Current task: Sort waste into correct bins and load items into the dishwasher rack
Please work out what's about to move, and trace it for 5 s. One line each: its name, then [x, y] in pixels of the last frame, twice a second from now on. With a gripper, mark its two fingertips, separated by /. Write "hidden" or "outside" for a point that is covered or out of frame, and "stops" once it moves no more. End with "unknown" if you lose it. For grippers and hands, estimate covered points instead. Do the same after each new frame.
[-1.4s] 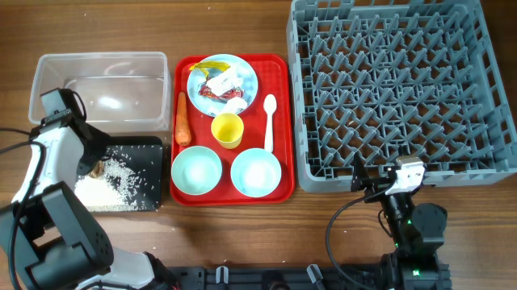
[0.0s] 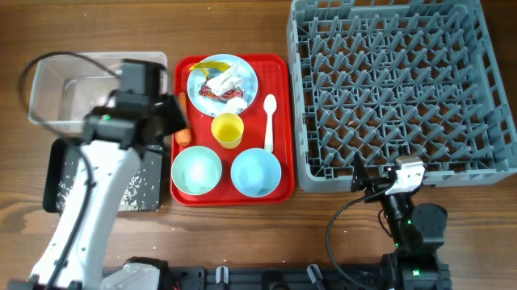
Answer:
orange carrot: [183, 120] hidden hidden hidden hidden [166, 108] [124, 115] hidden [102, 155] [110, 144] [110, 144]
robot's left gripper: [158, 120]/[180, 113] [178, 129]/[195, 125] [176, 131]/[193, 128] [176, 135]/[192, 132] [177, 132]/[187, 130] [175, 122]/[185, 119] [120, 145]/[128, 136] [97, 167]/[101, 156] [116, 165]/[119, 155] [113, 155]/[120, 137] [110, 161]/[111, 161]

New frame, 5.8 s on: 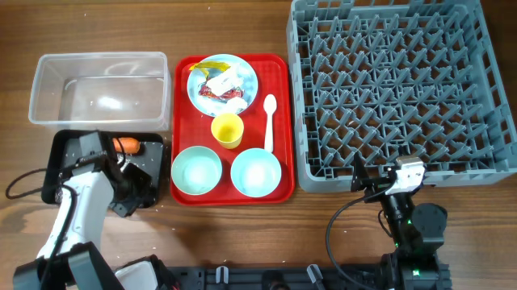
robot's left gripper: [145, 195]/[145, 195] [157, 187]/[157, 187] [154, 177]/[154, 177] [164, 142]/[164, 142] [204, 135]/[207, 134] [185, 47]/[194, 44] [207, 49]/[224, 46] [200, 65]/[214, 50] [202, 70]/[211, 58] [201, 68]/[208, 60] [204, 60]/[204, 60]

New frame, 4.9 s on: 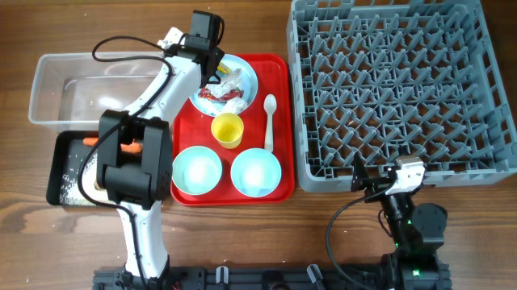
yellow wrapper: [212, 68] [204, 46] [180, 65] [179, 65] [176, 61] [175, 62] [175, 62] [174, 62] hidden hidden [91, 97]
robot's left gripper: [204, 62]/[204, 62] [194, 29]/[194, 29] [147, 40]/[148, 38] [186, 44]/[206, 34] [185, 58]/[208, 48] [179, 64]/[203, 53] [175, 75]/[198, 63] [179, 72]/[187, 68] [182, 57]/[182, 57] [118, 67]/[118, 67] [92, 91]/[92, 91]

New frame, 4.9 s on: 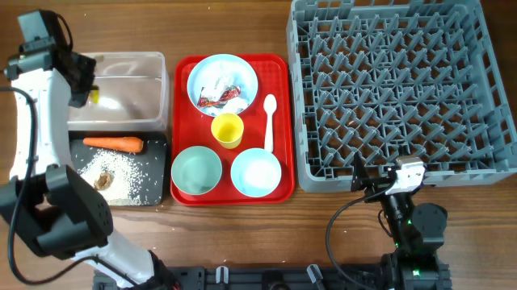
yellow wrapper: [89, 95] [98, 106] [97, 103] [96, 102] [96, 102] hidden hidden hidden [96, 102] stops
robot's left gripper: [85, 85]/[85, 85] [92, 105]/[95, 85] [126, 71]/[126, 71] [155, 91]/[155, 91] [158, 99]/[158, 99] [153, 81]/[153, 81] [200, 64]/[237, 59] [206, 73]/[236, 80] [214, 74]/[233, 80] [217, 75]/[230, 78] [224, 73]/[224, 73]

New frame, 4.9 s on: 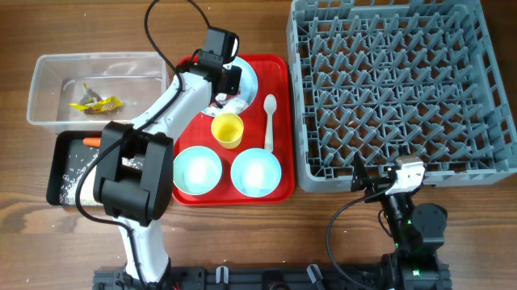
large white napkin: [220, 87] hidden hidden hidden [143, 106] [143, 106] [143, 106] [143, 106] [143, 106] hidden hidden
robot's left gripper: [224, 75]/[224, 75] [196, 46]/[197, 46] [116, 77]/[117, 77] [100, 80]/[126, 61] [168, 67]/[189, 59] [195, 93]/[216, 92] [198, 92]/[217, 92] [208, 81]/[208, 81] [146, 57]/[157, 53] [192, 86]/[204, 85] [207, 95]/[209, 95]

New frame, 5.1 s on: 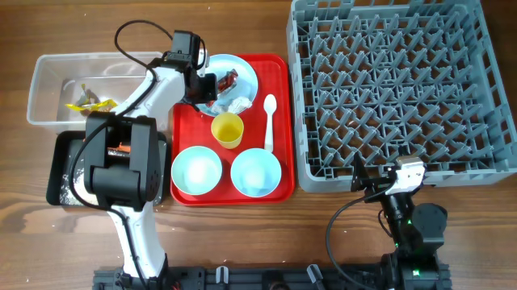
red wrapper: [221, 87] [154, 55] [129, 69] [128, 88] [126, 90] [126, 90] [126, 90] [126, 90] hidden [126, 90] [126, 90]
small crumpled white tissue: [238, 105] [238, 105] [238, 105] [238, 105] [238, 105] [238, 105] hidden hidden hidden hidden [82, 95]
robot's left gripper: [208, 94]/[208, 94] [162, 61]/[162, 61] [112, 86]/[112, 86] [101, 101]/[121, 84] [178, 61]/[203, 55] [225, 88]/[253, 89] [227, 99]/[248, 100] [235, 98]/[235, 98] [221, 58]/[221, 58] [107, 54]/[107, 54] [85, 80]/[101, 67]

